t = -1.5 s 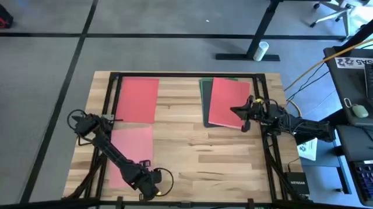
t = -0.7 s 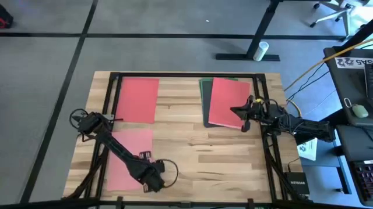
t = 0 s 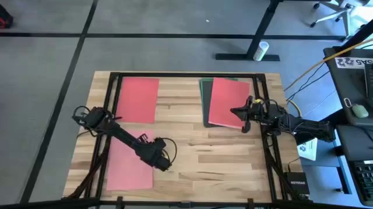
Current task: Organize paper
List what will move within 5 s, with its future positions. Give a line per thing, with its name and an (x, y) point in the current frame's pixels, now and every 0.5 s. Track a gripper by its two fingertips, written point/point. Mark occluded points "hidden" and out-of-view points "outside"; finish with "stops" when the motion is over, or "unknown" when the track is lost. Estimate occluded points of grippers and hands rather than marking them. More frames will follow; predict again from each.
left gripper: (153, 161)/(153, 164) (160, 157)/(160, 160) (167, 153)/(167, 156) (178, 149)/(177, 151) (199, 139)/(198, 142) (200, 127)/(200, 129) (200, 124)/(199, 125) (196, 121)/(195, 122) stops
right gripper: (230, 109)/(230, 111) (230, 109)/(230, 111) (229, 110)/(229, 112) (228, 110)/(228, 113) (227, 112)/(227, 115) (223, 114)/(223, 118) (214, 112)/(213, 119) (208, 105)/(208, 118) stops

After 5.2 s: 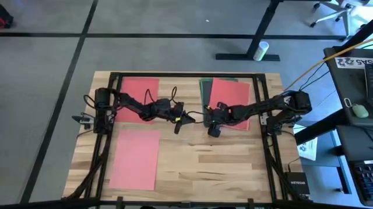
red paper sheet: (230, 103) (231, 102) (231, 101) (228, 102) (218, 101) (208, 101) (194, 101) (178, 101) (162, 101) stops
left gripper: (196, 120)/(195, 122) (196, 120)/(195, 122) (196, 120)/(195, 122) (196, 121)/(196, 122) (185, 114)/(184, 116) (173, 108)/(173, 109) (164, 105)/(164, 107) (158, 106)/(158, 108) (151, 107)/(151, 108) stops
right gripper: (206, 107)/(210, 116) (207, 106)/(211, 113) (207, 106)/(211, 110) (206, 105)/(209, 108) (197, 105)/(199, 107) (188, 105)/(190, 107) (176, 104)/(178, 106) (164, 104)/(165, 106) (151, 103)/(152, 105) (149, 103)/(149, 110) (153, 102)/(152, 114)

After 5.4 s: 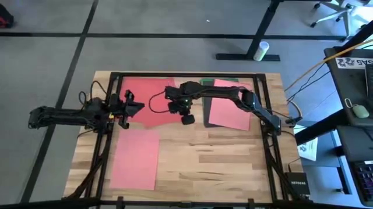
red paper sheet: (159, 102) (158, 101) (156, 101) (152, 100) (152, 100) (152, 100) (152, 100) (151, 100) (149, 99) stops

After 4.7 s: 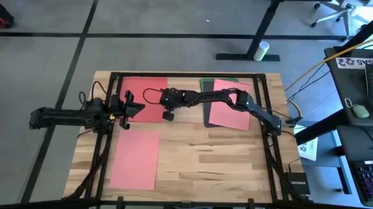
red paper sheet: (147, 99) (147, 99) (146, 99) (145, 99) (143, 102) (143, 102) (142, 101) stops
right gripper: (166, 103)/(167, 106) (165, 103)/(166, 106) (164, 101)/(165, 105) (164, 103)/(164, 106) (161, 105)/(162, 108) (163, 112)/(164, 115) (162, 114)/(162, 117) (159, 112)/(160, 116) stops

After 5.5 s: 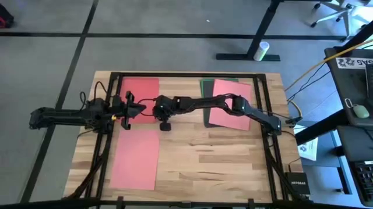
right gripper: (157, 111)/(158, 114) (157, 111)/(158, 115) (157, 112)/(158, 116) (159, 107)/(160, 110) (161, 101)/(161, 104) (160, 100)/(160, 104) (158, 105)/(158, 109) (157, 105)/(158, 109) (158, 106)/(159, 109) (160, 107)/(160, 110) (169, 107)/(169, 111)

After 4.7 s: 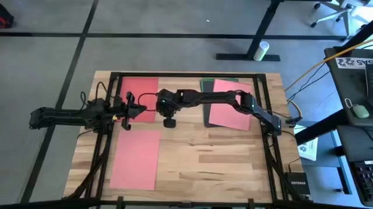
right gripper: (160, 107)/(161, 110) (174, 108)/(175, 112) (189, 108)/(189, 113) (201, 110)/(201, 115) (206, 112)/(206, 121) (207, 110)/(207, 122) (207, 110)/(207, 122) (206, 111)/(208, 122) (206, 110)/(210, 120) (207, 109)/(211, 116) (208, 108)/(212, 113)

